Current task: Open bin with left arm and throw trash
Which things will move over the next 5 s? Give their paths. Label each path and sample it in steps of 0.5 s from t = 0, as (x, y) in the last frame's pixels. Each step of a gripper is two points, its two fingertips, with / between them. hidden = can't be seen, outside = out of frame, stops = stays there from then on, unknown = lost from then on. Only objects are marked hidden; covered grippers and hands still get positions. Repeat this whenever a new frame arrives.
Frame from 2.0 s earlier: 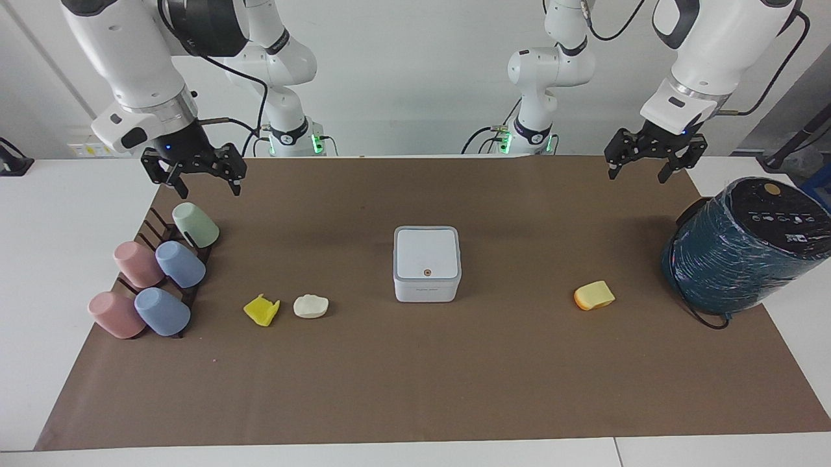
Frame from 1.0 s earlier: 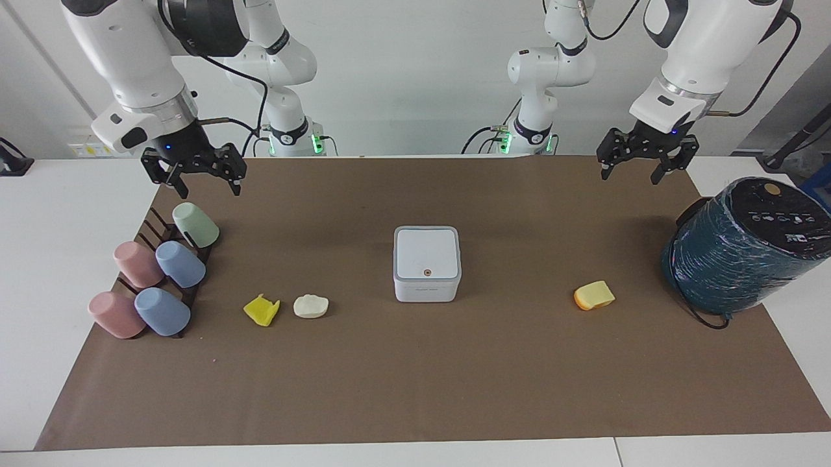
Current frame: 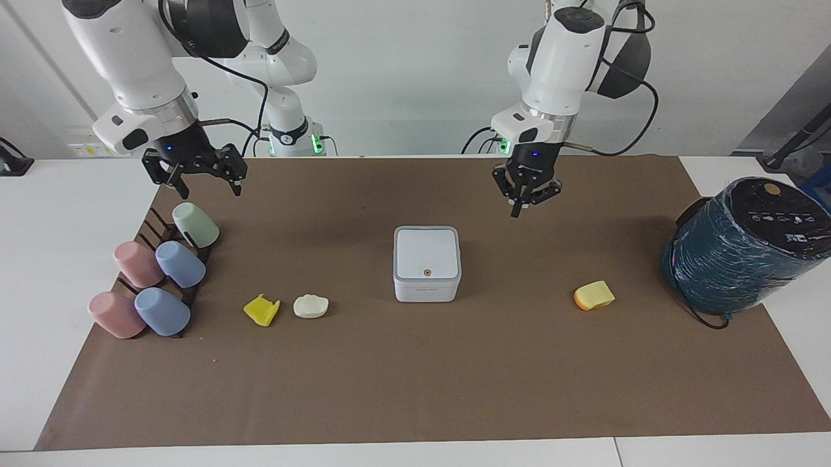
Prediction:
off-white sponge scrap: (310, 306) (310, 306) (310, 306) (310, 306) (310, 306) (312, 305) (313, 307) (324, 298) (389, 270) (422, 249) (422, 253)
left gripper: (184, 197)/(239, 195) (188, 204)/(242, 201) (212, 239)/(265, 235) (261, 302)/(308, 295) (291, 318)/(331, 304) (295, 318)/(331, 302) (307, 312)/(320, 306) (320, 298)/(331, 294) (386, 269)/(397, 265) (416, 248)/(429, 244) (401, 249)/(439, 246)
right gripper: (513, 215)/(517, 217) (460, 249)/(463, 250) (435, 262)/(439, 263) (425, 277)/(428, 279) (426, 267)/(432, 269) (458, 210)/(462, 212) (515, 224)/(521, 225) (543, 255)/(581, 262) (563, 283)/(604, 292) (570, 291)/(610, 303) (574, 292)/(598, 302)

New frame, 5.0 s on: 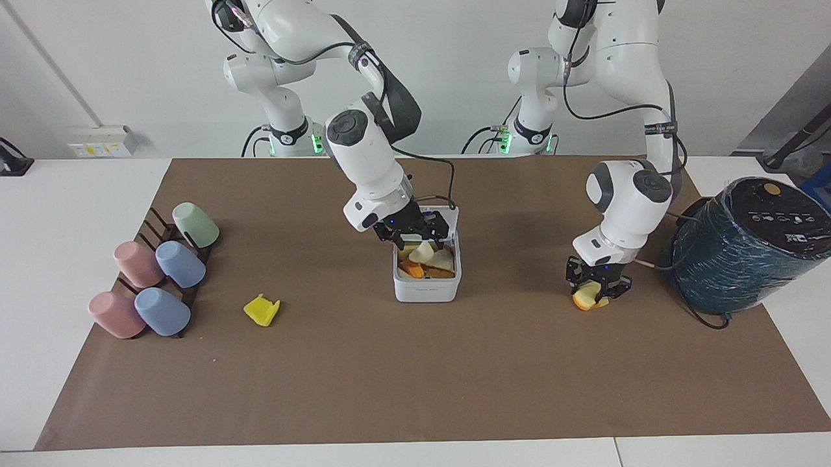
yellow-orange sponge scrap: (590, 297) (586, 298) (554, 291) (504, 277) (452, 259) (424, 254) (415, 263) stops
bright yellow sponge scrap: (261, 310) (261, 310) (261, 310) (261, 310) (264, 310) (259, 314) (274, 306) (339, 281) (408, 264) (422, 261) (428, 263)
left gripper: (403, 249)/(440, 245) (366, 257)/(411, 253) (280, 288)/(326, 283) (258, 305)/(300, 298) (249, 315)/(284, 308) (255, 316)/(268, 312) (271, 304)/(282, 303) (337, 277)/(348, 277) (405, 260)/(416, 261) (419, 256)/(431, 257) (422, 260)/(439, 259)
right gripper: (574, 292)/(599, 302) (580, 293)/(589, 298) (549, 285)/(558, 291) (499, 270)/(508, 276) (450, 253)/(458, 257) (429, 240)/(449, 249) (479, 242)/(521, 254) (550, 231)/(595, 235) (576, 195)/(625, 197) (579, 183)/(628, 186) (596, 184)/(645, 186)

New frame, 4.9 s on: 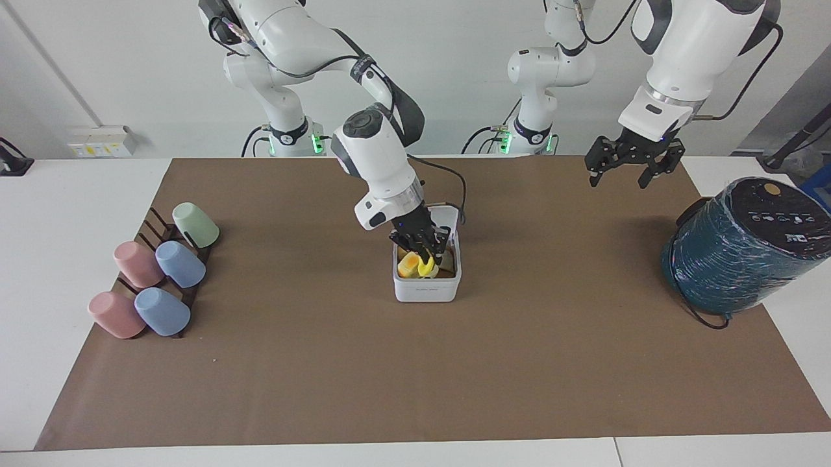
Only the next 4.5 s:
left gripper: (423, 261)/(436, 259) (418, 257)/(450, 257) (400, 258)/(444, 258) (307, 255)/(358, 256) (227, 222)/(280, 227) (186, 187)/(240, 192) (163, 178)/(217, 181) (168, 175)/(222, 177) (175, 167)/(228, 169) (173, 167)/(226, 169)
right gripper: (593, 185)/(643, 187) (607, 179)/(657, 181) (615, 176)/(665, 179) stops

